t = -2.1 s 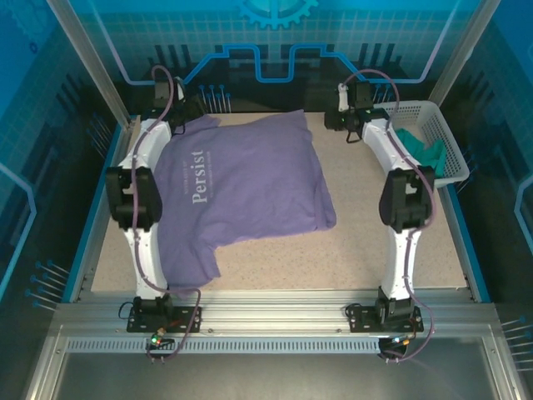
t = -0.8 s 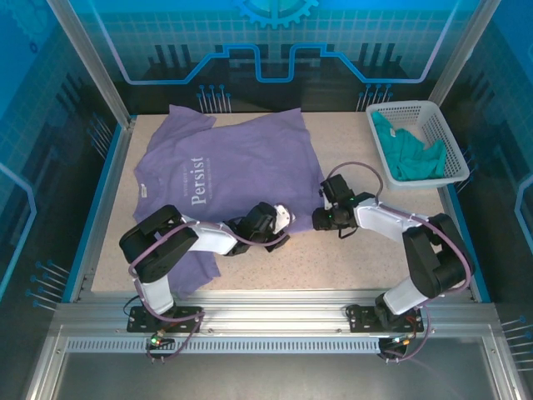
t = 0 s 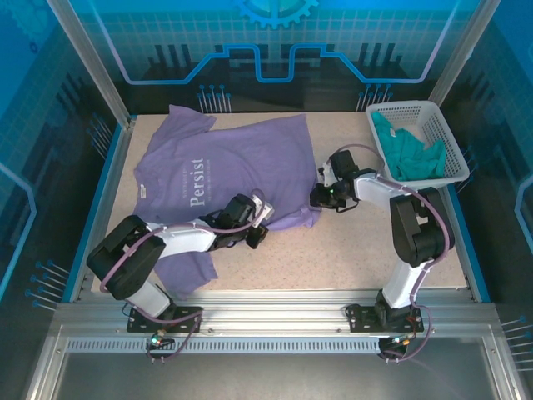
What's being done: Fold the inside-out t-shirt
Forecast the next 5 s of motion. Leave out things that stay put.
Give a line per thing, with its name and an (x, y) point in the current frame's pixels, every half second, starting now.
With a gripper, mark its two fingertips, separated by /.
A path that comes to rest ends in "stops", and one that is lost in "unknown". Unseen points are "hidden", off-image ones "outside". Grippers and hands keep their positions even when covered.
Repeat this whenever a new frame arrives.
robot's right gripper: (312, 203)/(316, 204) (302, 226)/(318, 221) (306, 235)/(322, 228) (320, 224)/(325, 222) (316, 215)/(317, 215) (315, 229)/(316, 229) (310, 209)/(311, 209) (323, 210)/(330, 211) (310, 223)/(321, 221) stops

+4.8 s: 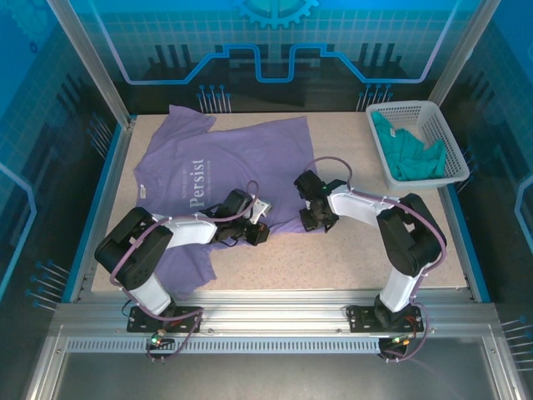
purple t-shirt: (222, 190) (222, 190) (222, 190) (222, 190) (222, 190) (224, 188) (227, 185) (242, 185) (245, 184) (245, 184) (248, 180)
robot's left gripper: (268, 235)/(268, 235) (268, 235)/(268, 235) (268, 235)/(268, 235) (268, 235)/(268, 235) (268, 235)/(268, 235) (266, 230)/(274, 234) (232, 217)/(245, 213) (278, 187)/(290, 184) (279, 183)/(292, 180) (228, 202)/(242, 198) (240, 191)/(252, 188)
robot's right gripper: (310, 225)/(321, 221) (312, 221)/(323, 217) (313, 221)/(322, 219) (314, 223)/(322, 222) (316, 222)/(318, 222) (324, 213)/(325, 213) (341, 201)/(341, 201) (363, 192)/(364, 192) (364, 199)/(365, 199) stops

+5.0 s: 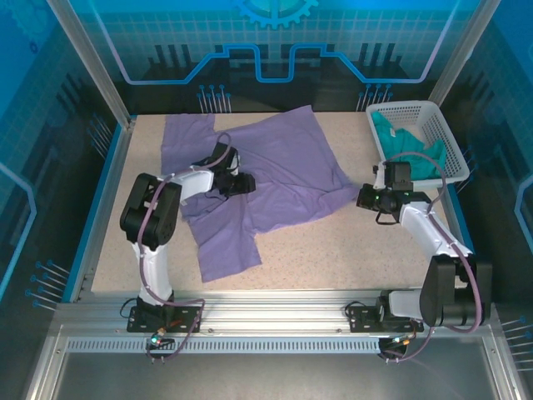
purple t-shirt: (248, 180) (253, 173) (252, 173) (252, 173) (253, 169) (260, 167) (279, 175) (278, 170) (263, 188) (260, 199) (265, 190)
robot's left gripper: (240, 191)/(252, 189) (244, 177)/(258, 175) (204, 247)/(221, 245) (205, 254)/(218, 253) (213, 252)/(213, 252) (155, 163)/(155, 163) (121, 75)/(122, 75) (119, 71)/(120, 71) (32, 106)/(32, 106) (148, 30)/(148, 30) (204, 93)/(212, 92)
robot's right gripper: (361, 197)/(361, 197) (354, 203)/(354, 203) (345, 203)/(346, 203) (344, 204)/(345, 204) (344, 206)/(345, 206) (392, 152)/(393, 152) (427, 116)/(428, 116) (423, 107)/(423, 107) (483, 149)/(484, 149) (420, 95)/(421, 95) (343, 103)/(347, 103)

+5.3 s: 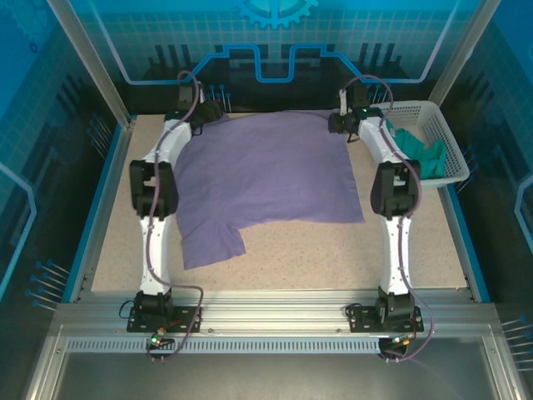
robot's left gripper: (199, 114)/(216, 109) (202, 200)/(218, 191) (188, 238)/(206, 229) (183, 254)/(202, 245) (181, 267)/(198, 259) (184, 266)/(193, 262) (190, 260)/(190, 260) (188, 255)/(188, 255) (172, 249)/(172, 249) (181, 226)/(181, 225) (179, 197)/(180, 197)
robot's right gripper: (332, 125)/(344, 125) (362, 206)/(379, 210) (358, 221)/(369, 224) (361, 214)/(361, 214) (362, 210)/(362, 211) (362, 210)/(362, 210) (363, 213)/(363, 213) (369, 223)/(369, 223) (371, 231)/(371, 231) (366, 218)/(367, 218) (365, 204)/(365, 204)

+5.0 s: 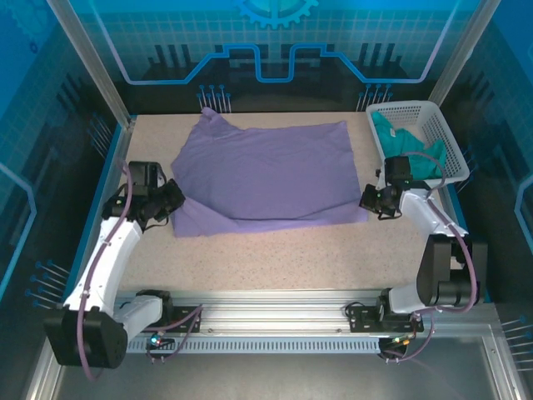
purple t-shirt: (266, 178) (266, 176) (266, 173) (266, 172) (268, 174) (277, 182) (281, 186) stops
robot's left gripper: (179, 198)/(180, 197) (181, 177)/(181, 177) (181, 161)/(181, 161) (173, 165)/(185, 155) (191, 201)/(202, 191) (207, 222)/(219, 212) (194, 218)/(204, 208) (194, 223)/(202, 213) (193, 223)/(202, 213) (192, 224)/(201, 214) (205, 207)/(217, 199)
robot's right gripper: (365, 204)/(365, 204) (362, 195)/(362, 195) (352, 173)/(355, 174) (340, 179)/(349, 181) (344, 200)/(351, 201) (368, 222)/(374, 224) (255, 208)/(263, 198) (223, 218)/(227, 206) (227, 208)/(228, 208) (274, 165)/(285, 164) (348, 197)/(360, 200)

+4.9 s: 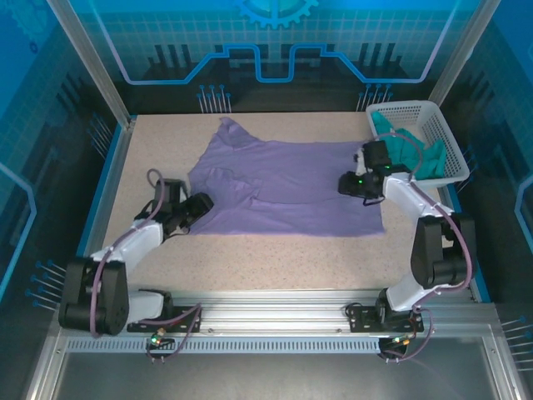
purple t-shirt: (281, 187) (278, 195) (273, 211) stops
robot's left gripper: (198, 212)/(209, 203) (209, 218)/(219, 210) (194, 225)/(205, 213) (197, 194)/(209, 183) (197, 193)/(210, 183) (200, 187)/(212, 177) (199, 170)/(212, 160) (199, 170)/(212, 160) (199, 162)/(211, 152) (201, 147)/(214, 140) (204, 143)/(210, 140)
robot's right gripper: (341, 189)/(353, 191) (348, 216)/(359, 219) (341, 213)/(358, 217) (349, 163)/(366, 166) (351, 166)/(364, 167) (358, 165)/(358, 165) (356, 162)/(362, 162) (355, 162)/(366, 161) (357, 162)/(358, 162) stops

